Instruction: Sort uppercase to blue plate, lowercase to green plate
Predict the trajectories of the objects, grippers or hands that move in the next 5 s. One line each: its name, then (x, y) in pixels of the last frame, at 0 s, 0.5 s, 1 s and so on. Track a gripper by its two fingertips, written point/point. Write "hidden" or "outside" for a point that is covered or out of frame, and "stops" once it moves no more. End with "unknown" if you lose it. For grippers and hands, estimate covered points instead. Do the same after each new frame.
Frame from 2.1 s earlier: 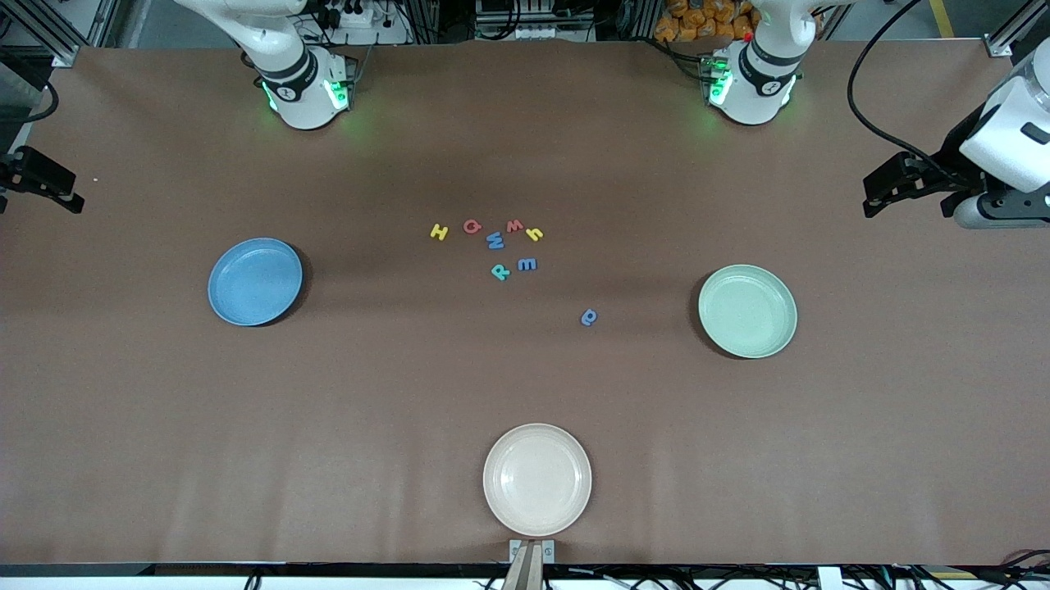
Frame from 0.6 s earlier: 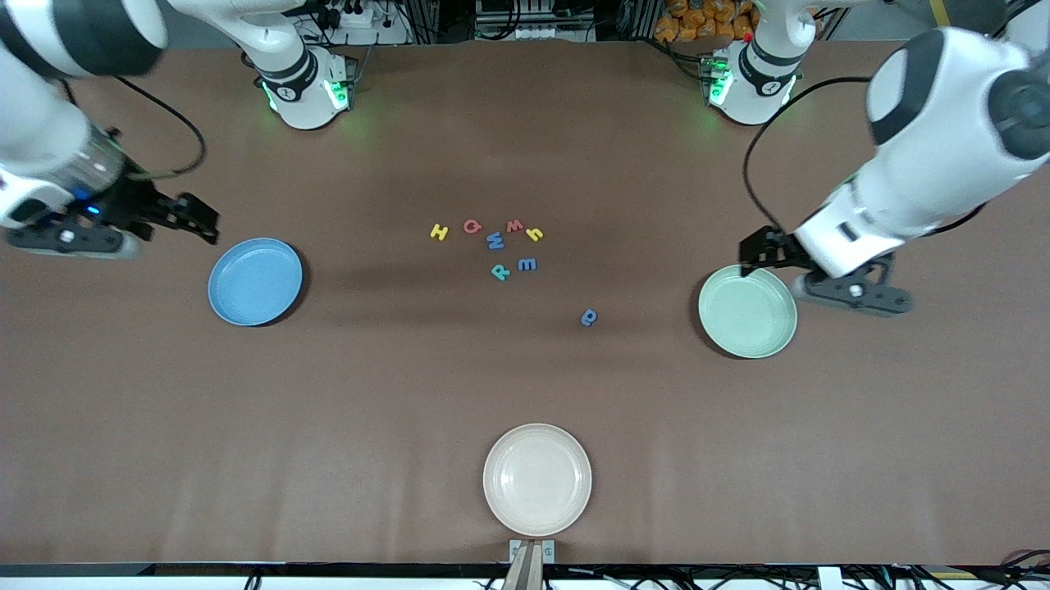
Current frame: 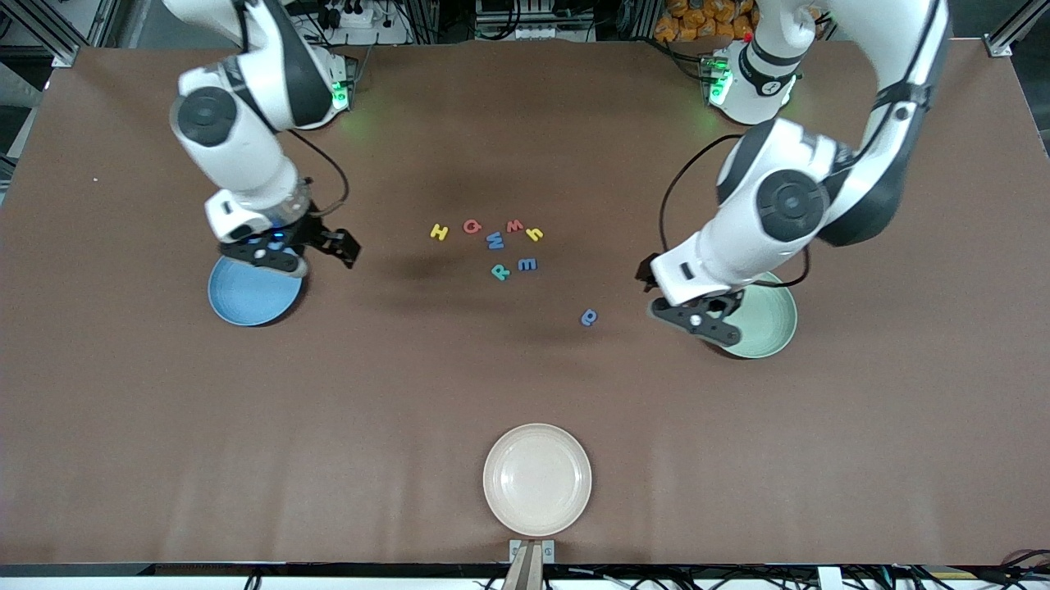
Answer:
robot's left gripper: (648, 289)/(698, 309) (603, 302)/(646, 324) (589, 300)/(628, 324) (580, 300)/(617, 323) (580, 304)/(612, 327) (577, 309)/(608, 328) (580, 316)/(596, 327) (602, 329)/(613, 335) (724, 300)/(738, 303) (772, 291)/(786, 292) (759, 295)/(783, 296)
robot's right gripper: (301, 253)/(347, 264) (376, 249)/(414, 262) (397, 238)/(431, 254) (413, 227)/(441, 241) (418, 232)/(442, 244) (427, 226)/(450, 238) (430, 227)/(448, 237) (431, 230)/(448, 238) (431, 234)/(444, 239) (432, 234)/(444, 239) (419, 243)/(432, 247)

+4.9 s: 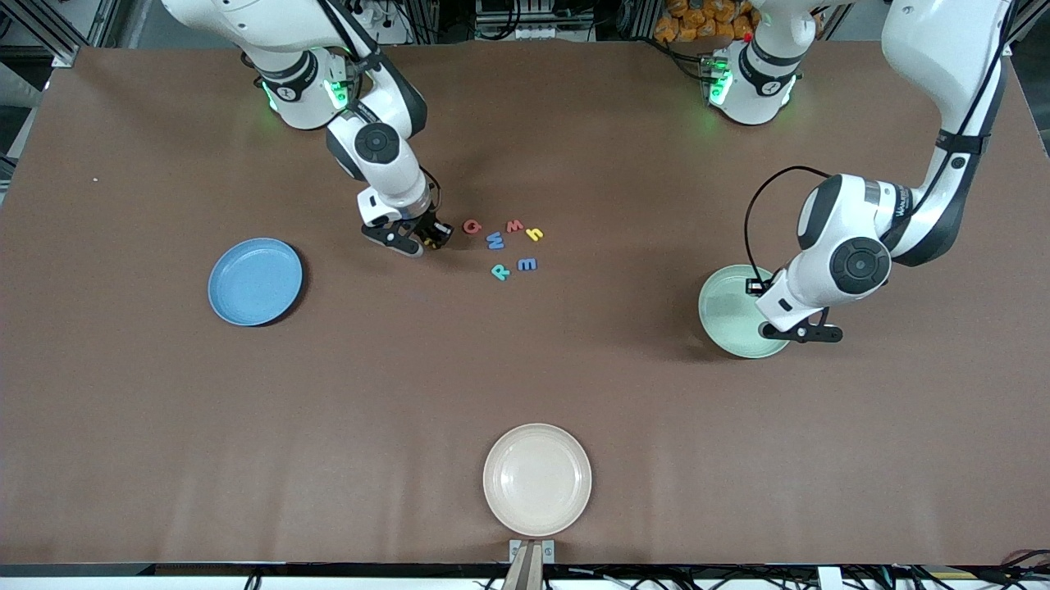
yellow letter H: (430, 241) (407, 246) hidden hidden (274, 292) stops
robot's left gripper: (762, 294)/(778, 295) (740, 303)/(789, 306) (642, 266)/(689, 283) (581, 248)/(617, 277) (545, 250)/(571, 282) (527, 243)/(546, 276) (523, 249)/(539, 281) (521, 248)/(536, 278) (521, 253)/(533, 278) (538, 274)/(544, 283) (640, 278)/(652, 286)
robot's right gripper: (425, 241)/(437, 246) (387, 244)/(401, 246) (278, 267)/(294, 264) (253, 288)/(268, 284) (246, 290)/(273, 284) (277, 277)/(304, 275) (327, 267)/(353, 269) (386, 245)/(410, 248) (413, 232)/(437, 232) (432, 220)/(456, 220) (441, 215)/(465, 215)

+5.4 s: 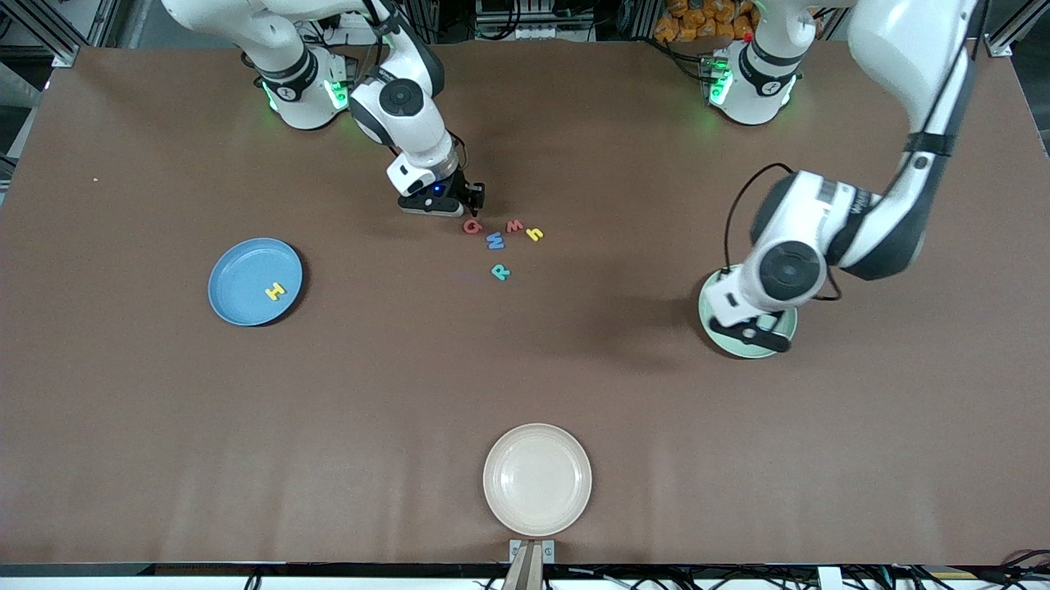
robot's left gripper: (744, 290)/(759, 294) (748, 297)/(765, 298) (707, 296)/(752, 294) (610, 261)/(653, 246) (556, 244)/(593, 221) (534, 243)/(565, 217) (524, 243)/(555, 218) (524, 251)/(555, 225) (602, 288)/(643, 269) (646, 308)/(690, 288) (663, 313)/(708, 293)
robot's right gripper: (450, 213)/(473, 214) (460, 219)/(482, 222) (461, 223)/(482, 228) (465, 224)/(486, 228) (452, 233)/(472, 238) (453, 241)/(471, 246) (457, 242)/(476, 247) (449, 239)/(469, 243) (455, 237)/(474, 239) (458, 231)/(477, 233) (463, 228)/(479, 229)

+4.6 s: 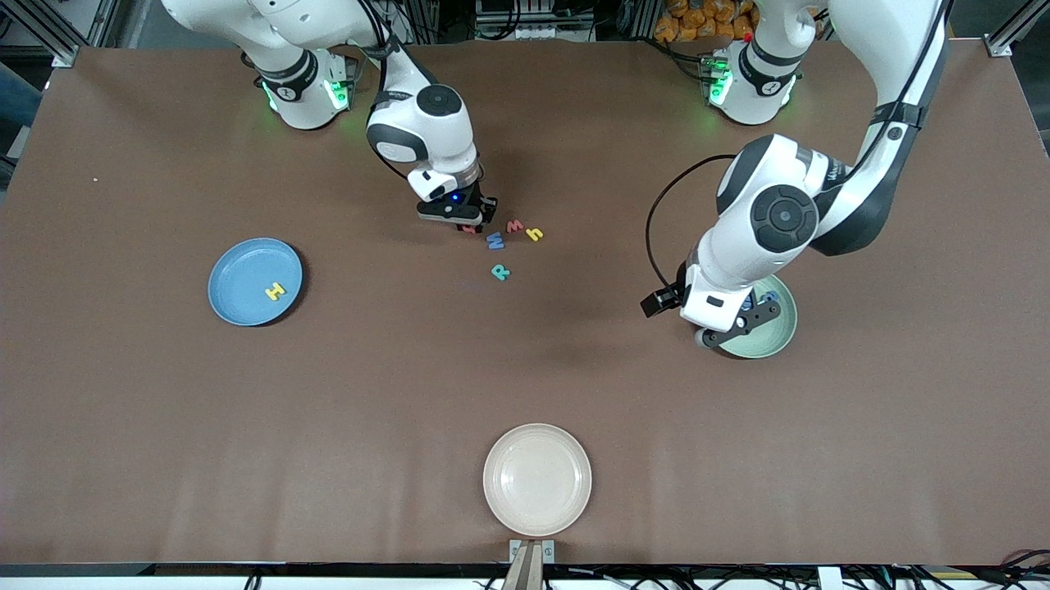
red letter Q: (469, 226) (469, 227) (461, 234) hidden hidden hidden (233, 303) stops
robot's left gripper: (652, 311)/(696, 291) (663, 313)/(708, 293) (659, 311)/(705, 292) (654, 309)/(699, 290) (633, 300)/(677, 282) (596, 295)/(637, 273) (536, 276)/(573, 254) (518, 248)/(553, 228) (522, 236)/(555, 217) (525, 235)/(552, 219) (527, 235)/(542, 226)
robot's right gripper: (460, 229)/(479, 231) (463, 228)/(478, 230) (459, 233)/(473, 235) (423, 253)/(439, 254) (338, 265)/(355, 263) (230, 278)/(248, 272) (221, 292)/(240, 285) (221, 290)/(253, 279) (245, 282)/(280, 273) (333, 264)/(367, 264) (395, 255)/(425, 265)

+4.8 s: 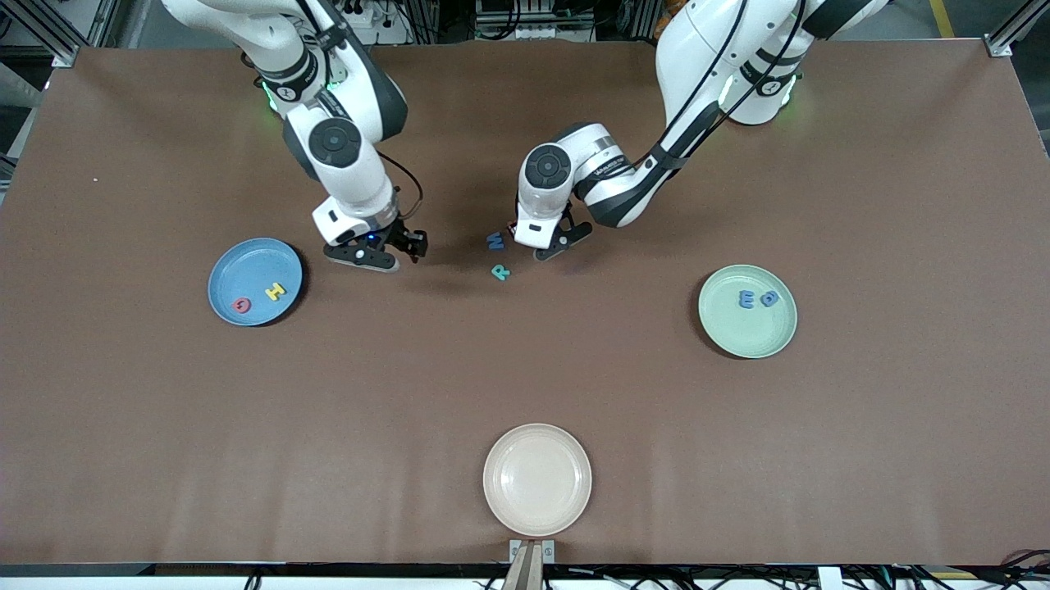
robot's left gripper: (526, 235)/(547, 223) (530, 234)/(538, 229) (549, 261)/(558, 254) (629, 290)/(640, 285) (731, 307)/(743, 303) (749, 309)/(768, 303) (739, 308)/(784, 294) (743, 302)/(792, 288) (738, 297)/(788, 283) (705, 283)/(756, 271) (642, 259)/(692, 246)
robot's right gripper: (383, 253)/(414, 260) (404, 263)/(432, 279) (436, 265)/(459, 289) (471, 263)/(492, 289) (490, 257)/(514, 278) (486, 262)/(512, 279) (491, 268)/(515, 283) (491, 270)/(515, 283) (493, 273)/(511, 282) (494, 274)/(508, 282) (484, 281)/(499, 288)

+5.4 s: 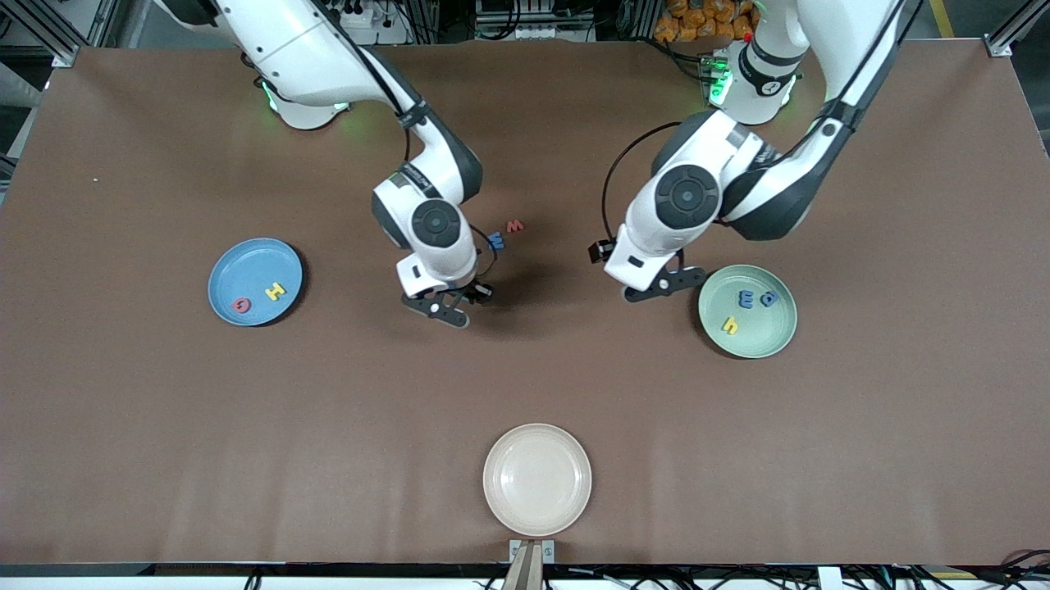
red letter w: (514, 226) (514, 226) hidden (514, 226) (514, 226) (513, 227) (510, 231) hidden hidden hidden (746, 321)
robot's left gripper: (605, 257)/(652, 244) (547, 242)/(591, 236) (514, 229)/(552, 244) (510, 210)/(534, 238) (508, 216)/(527, 247) (509, 219)/(524, 246) (511, 230)/(519, 244) (565, 261)/(576, 267) (690, 293)/(705, 294) (756, 311)/(771, 309) (755, 313)/(804, 306)
robot's right gripper: (455, 293)/(471, 300) (381, 302)/(399, 304) (281, 320)/(300, 317) (229, 302)/(247, 297) (211, 289)/(228, 284) (226, 279)/(243, 274) (238, 279)/(265, 273) (259, 276)/(291, 271) (345, 255)/(376, 257) (439, 220)/(468, 229) (476, 229)/(501, 241)

